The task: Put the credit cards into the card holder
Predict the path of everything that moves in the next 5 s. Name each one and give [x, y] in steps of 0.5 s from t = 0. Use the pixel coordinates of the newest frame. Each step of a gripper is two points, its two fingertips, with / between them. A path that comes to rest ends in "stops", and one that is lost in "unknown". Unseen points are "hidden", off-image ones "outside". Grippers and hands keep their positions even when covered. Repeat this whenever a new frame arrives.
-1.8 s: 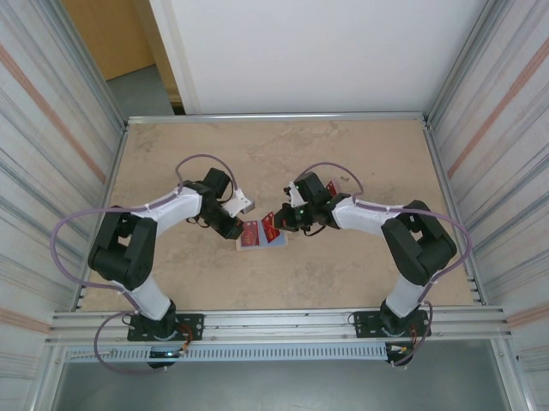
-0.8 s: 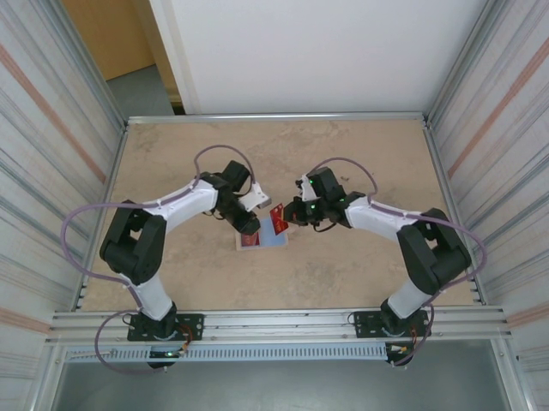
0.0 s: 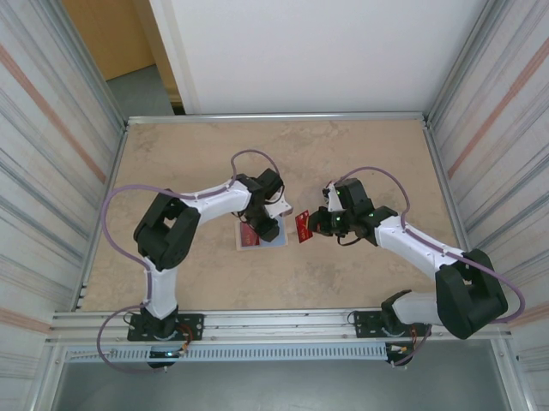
red credit card: [304, 226] [303, 227] [299, 229] [288, 231] [280, 231] [276, 234] [264, 232] [257, 234] [260, 231] [266, 237] [261, 242]
robot's left gripper: [267, 232]/[272, 238] [265, 233]/[271, 239] [267, 235]/[267, 235] [263, 235]/[263, 235] [263, 235]/[264, 235] [259, 225]/[264, 229] [235, 209]/[241, 212] [240, 216]/[242, 217] [244, 227]/[246, 228] [244, 219]/[247, 220] [243, 225]/[245, 226]
robot's right gripper: [307, 225]/[307, 225] [306, 226]/[306, 226] [304, 228]/[304, 228] [291, 228]/[291, 228] [283, 229]/[283, 229] [279, 231]/[279, 231] [266, 228]/[266, 228] [258, 234]/[258, 234] [266, 225]/[266, 225] [269, 236]/[269, 236] [261, 241]/[261, 241]

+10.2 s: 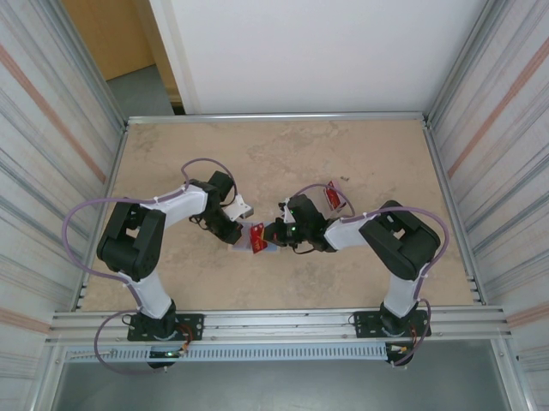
red credit card: [258, 238] [256, 236] [254, 235] [253, 235] [253, 235] [250, 235] [248, 235] [245, 235] stops
robot's left gripper: [237, 241]/[238, 241] [237, 241]/[238, 241] [237, 241]/[238, 241] [233, 237]/[234, 238] [233, 237]/[233, 238] [233, 237]/[233, 238] [233, 237]/[233, 238] [233, 237]/[233, 238] [230, 234]/[230, 234] stops
robot's right gripper: [262, 236]/[262, 236] [260, 233]/[260, 233] [258, 234]/[258, 234] [259, 235]/[259, 235] [258, 235]/[258, 235] [254, 235]/[255, 235] [255, 236]/[258, 237] [251, 236]/[253, 237] [248, 236]/[252, 237] stops

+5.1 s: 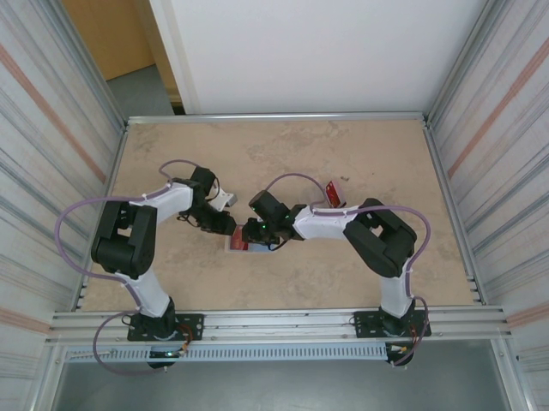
red credit card: [240, 237] [241, 237] [242, 238] [242, 238] [241, 238] [242, 238] [252, 237] [272, 238] hidden hidden hidden
pink card holder: [250, 238] [251, 238] [252, 239] [253, 239] [252, 239] [253, 238] [261, 239] [277, 240] stops
robot's left gripper: [229, 233]/[234, 233] [232, 233]/[237, 233] [232, 233]/[237, 233] [223, 231]/[231, 230] [226, 232]/[234, 230] [231, 232]/[238, 230] [241, 227]/[247, 223] [260, 233]/[265, 230] [274, 232]/[280, 228] [279, 233]/[285, 229] [261, 228]/[270, 227]
robot's right gripper: [245, 238]/[251, 238] [246, 239]/[256, 240] [249, 238]/[256, 238] [247, 238]/[254, 238] [243, 236]/[251, 236] [267, 239]/[273, 239] [269, 239]/[274, 239] [282, 237]/[287, 237] [296, 233]/[302, 234] [291, 245]/[300, 245] [288, 244]/[293, 244]

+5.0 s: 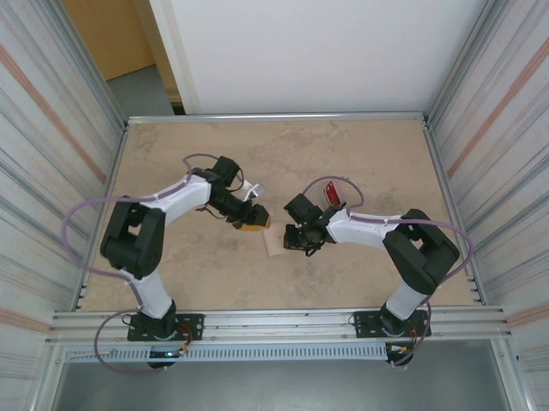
robot's left gripper: [260, 229]/[269, 227] [258, 247]/[265, 244] [264, 243]/[269, 242] [263, 242]/[268, 241] [263, 242]/[268, 241] [264, 242]/[268, 242] [269, 245]/[272, 245] stops
robot's right gripper: [288, 244]/[293, 244] [280, 244]/[284, 245] [293, 244]/[295, 244] [286, 245]/[287, 245] [285, 245]/[286, 245] [285, 246]/[287, 246] [310, 232]/[313, 233] [311, 242]/[312, 243] [295, 240]/[297, 241] [285, 236]/[289, 237] [282, 236]/[285, 237]

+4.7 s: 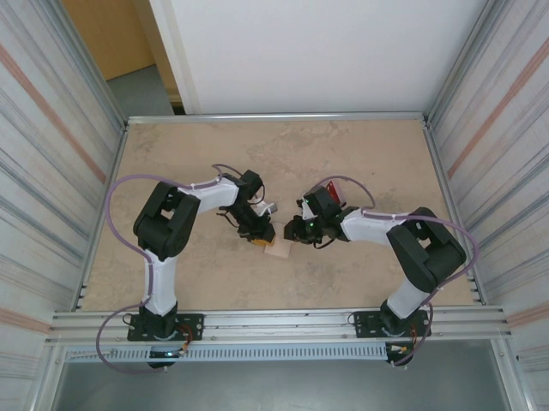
robot's right gripper: [284, 235]/[288, 236] [282, 237]/[286, 237] [285, 237]/[290, 238] [284, 236]/[288, 236] [284, 230]/[288, 230] [298, 227]/[307, 230] [296, 235]/[304, 241] [284, 237]/[292, 241] stops

